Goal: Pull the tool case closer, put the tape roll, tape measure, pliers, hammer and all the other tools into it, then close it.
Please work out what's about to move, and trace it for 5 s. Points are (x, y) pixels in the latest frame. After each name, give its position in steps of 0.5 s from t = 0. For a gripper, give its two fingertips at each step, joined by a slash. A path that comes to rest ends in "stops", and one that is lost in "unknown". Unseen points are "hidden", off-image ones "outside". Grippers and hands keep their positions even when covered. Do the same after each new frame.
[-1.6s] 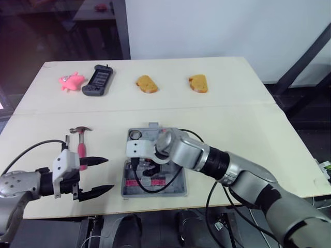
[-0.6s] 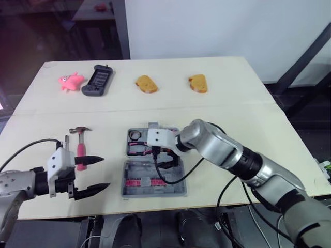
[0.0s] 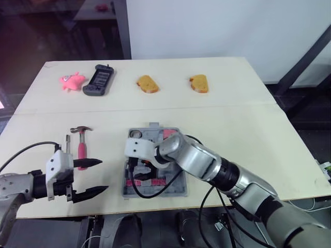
right gripper: (134, 161)/(133, 177) (135, 161)/(134, 173) (136, 161)/(135, 169) (137, 161)/(136, 165) (136, 161)/(135, 165) (136, 162)/(134, 165) (140, 162)/(138, 170) (143, 163)/(141, 171) (145, 164)/(142, 170) (145, 164)/(144, 169) (145, 163)/(145, 167)

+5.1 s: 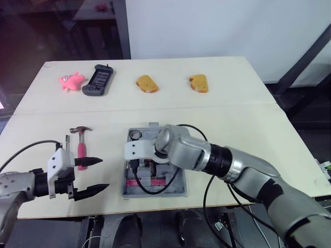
left gripper: (103, 160)/(110, 184) (103, 160)/(110, 184) (103, 160)/(110, 184) (103, 160)/(110, 185) (103, 161)/(110, 185) (103, 160)/(110, 185) (103, 160)/(110, 185) (103, 160)/(110, 184) (103, 160)/(110, 184) (103, 160)/(110, 184) (88, 161)/(97, 183)
right gripper: (145, 163)/(145, 167) (146, 162)/(146, 167) (145, 162)/(145, 166) (143, 158)/(143, 168) (143, 158)/(143, 169) (144, 160)/(144, 168) (145, 162)/(145, 167) (146, 163)/(145, 166) (146, 163)/(146, 166) (147, 162)/(146, 166) (174, 161)/(172, 165)

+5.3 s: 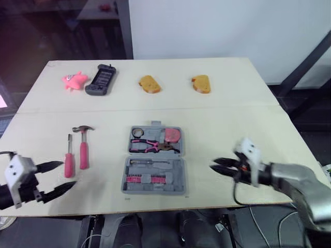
pink-handled hammer: (84, 146) (83, 147) (85, 146) (88, 144) (92, 143) (93, 143) (93, 143) (85, 137) (118, 154) (150, 165) (158, 166)
pink-handled bit screwdriver: (69, 158) (68, 158) (70, 157) (73, 155) (76, 154) stops
left gripper: (64, 163)/(77, 181) (27, 173)/(44, 188) (43, 158)/(66, 165) (61, 150)/(81, 153) (79, 141)/(97, 141) (87, 139)/(101, 137) (90, 140)/(97, 140) (85, 131)/(91, 133) (127, 149)/(130, 153) (162, 163)/(163, 167) (169, 164)/(169, 168)
right gripper: (213, 161)/(209, 166) (251, 163)/(238, 180) (224, 142)/(212, 159) (207, 139)/(196, 158) (190, 136)/(181, 157) (184, 135)/(174, 157) (185, 136)/(174, 158) (190, 138)/(179, 158) (203, 149)/(193, 168) (211, 154)/(200, 174) (211, 154)/(199, 173)

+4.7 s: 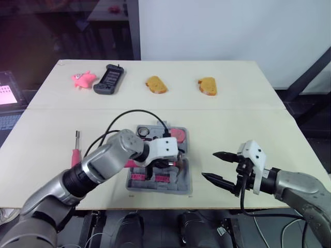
pink-handled hammer: (155, 164) (159, 167) (162, 169) (160, 170) stops
pink-handled bit screwdriver: (77, 153) (78, 153) (78, 153) (78, 153) (78, 153) (78, 153) (78, 153) (81, 154) (83, 156) (80, 156) (77, 155)
left gripper: (168, 163)/(168, 166) (169, 165)/(169, 169) (171, 166)/(171, 172) (170, 165)/(170, 174) (166, 164)/(166, 170) (164, 165)/(163, 168) (160, 166)/(160, 168) (160, 167)/(160, 169) (161, 169)/(160, 172) (109, 170)/(115, 176) (56, 170)/(70, 180)
right gripper: (213, 154)/(201, 174) (210, 154)/(198, 173) (209, 155)/(196, 174) (208, 156)/(195, 175) (206, 155)/(193, 174) (206, 154)/(193, 173) (206, 154)/(193, 173) (206, 156)/(193, 173) (207, 155)/(194, 173) (230, 156)/(216, 173) (252, 157)/(237, 173)

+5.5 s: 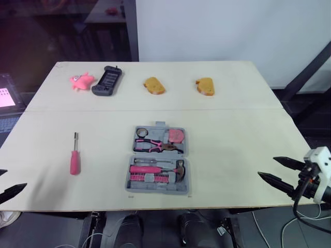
pink-handled bit screwdriver: (75, 155) (75, 155) (75, 155) (75, 155) (75, 155) (83, 150) (99, 142) (115, 133) (127, 152) (140, 172) (153, 174)
left gripper: (8, 171)/(27, 183) (37, 157)/(59, 163) (55, 151)/(77, 152) (60, 152)/(80, 152) (64, 152)/(83, 151) (77, 148)/(92, 147) (96, 139)/(106, 140) (114, 130)/(120, 134) (127, 150)/(130, 155) (140, 170)/(141, 175) (153, 171)/(153, 177)
right gripper: (273, 158)/(258, 173) (243, 142)/(230, 160) (223, 136)/(211, 157) (212, 139)/(203, 161) (202, 142)/(194, 165) (198, 143)/(191, 166) (202, 143)/(193, 165) (205, 142)/(195, 163) (211, 147)/(200, 167) (216, 151)/(204, 170) (215, 151)/(202, 169)

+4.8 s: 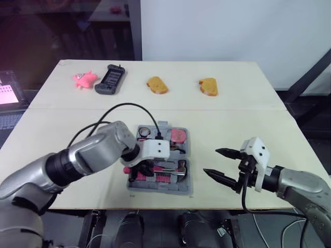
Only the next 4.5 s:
pink-handled bit screwdriver: (153, 172) (155, 177) (157, 181) (159, 183) stops
left gripper: (152, 169)/(153, 175) (154, 174)/(154, 180) (156, 178)/(156, 184) (158, 179)/(158, 188) (160, 180)/(160, 192) (159, 177)/(158, 194) (156, 180)/(155, 183) (157, 179)/(156, 182) (159, 182)/(158, 185) (159, 182)/(158, 185)
right gripper: (215, 150)/(203, 169) (214, 151)/(202, 170) (212, 152)/(200, 171) stops

